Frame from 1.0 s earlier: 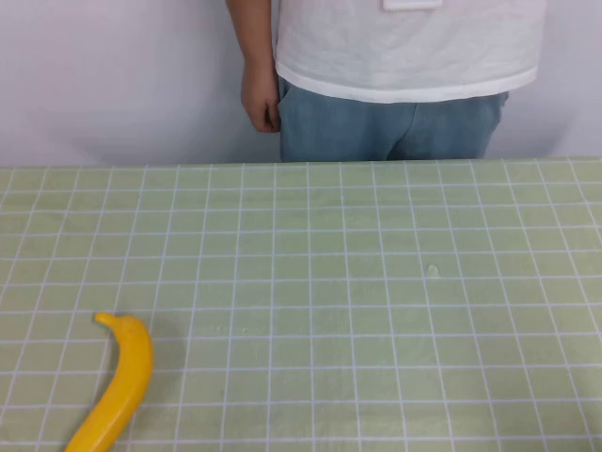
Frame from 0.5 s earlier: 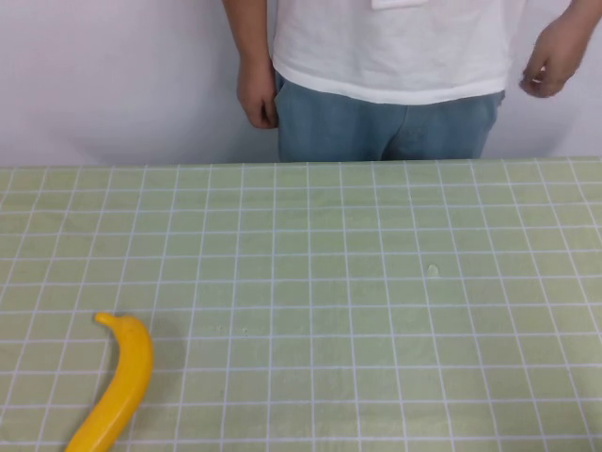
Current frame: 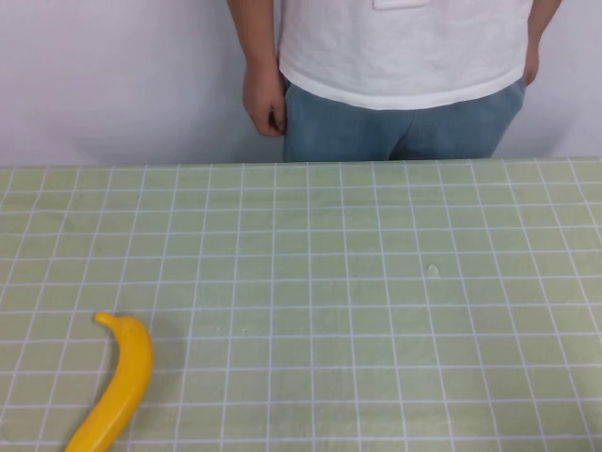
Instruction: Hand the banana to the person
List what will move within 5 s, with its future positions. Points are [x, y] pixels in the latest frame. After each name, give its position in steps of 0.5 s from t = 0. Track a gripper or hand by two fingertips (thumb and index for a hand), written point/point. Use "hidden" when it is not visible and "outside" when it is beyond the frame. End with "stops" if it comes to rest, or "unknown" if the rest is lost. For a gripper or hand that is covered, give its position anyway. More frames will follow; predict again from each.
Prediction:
yellow banana: [122, 392] [122, 392] [122, 392] [122, 392] [122, 392] [122, 392] [122, 392] [122, 392] [131, 361] [152, 283] [225, 202]
human hand on the left: [281, 131]/[274, 135] [281, 130]/[275, 134] [283, 131]/[276, 134] [284, 134]/[277, 138] [284, 135]/[277, 140] [284, 137]/[277, 140] [285, 137]/[277, 140] [290, 137]/[281, 139] [295, 157]/[303, 168] [283, 207]/[339, 252] [271, 226]/[345, 285]
robot's left gripper: outside outside outside outside outside outside/[36, 325] [45, 382]/[92, 395] [84, 409]/[126, 419] [87, 437]/[122, 445] [97, 362]/[121, 373] [179, 185]/[192, 210]

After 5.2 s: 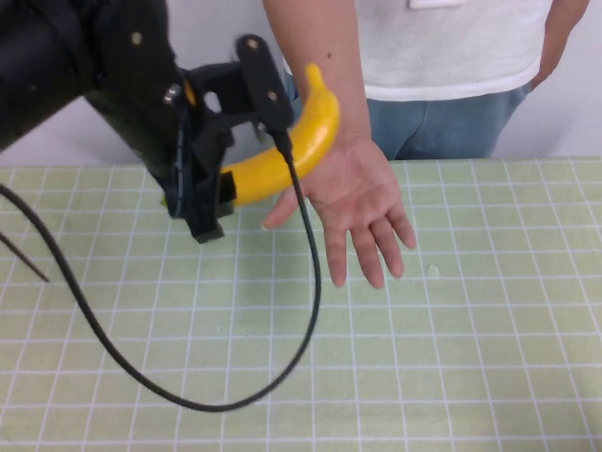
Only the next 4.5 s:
yellow banana: [268, 168] [299, 194] [319, 206] [319, 201] [317, 199] [316, 199] [315, 199] [313, 201] [310, 204] [309, 205]
human hand on the left: [266, 225]/[339, 285] [289, 227]/[344, 260] [307, 234]/[352, 223] [312, 240]/[359, 190] [309, 239]/[357, 187] [309, 239]/[357, 186] [307, 238]/[356, 186] [322, 224]/[354, 194] [342, 206]/[353, 204] [354, 195]/[352, 210]
robot's left gripper: [212, 179]/[219, 207] [261, 229]/[265, 256] [268, 207]/[278, 243] [245, 115]/[284, 166] [208, 106]/[209, 106] [135, 188]/[135, 188] [46, 195]/[46, 196] outside outside outside

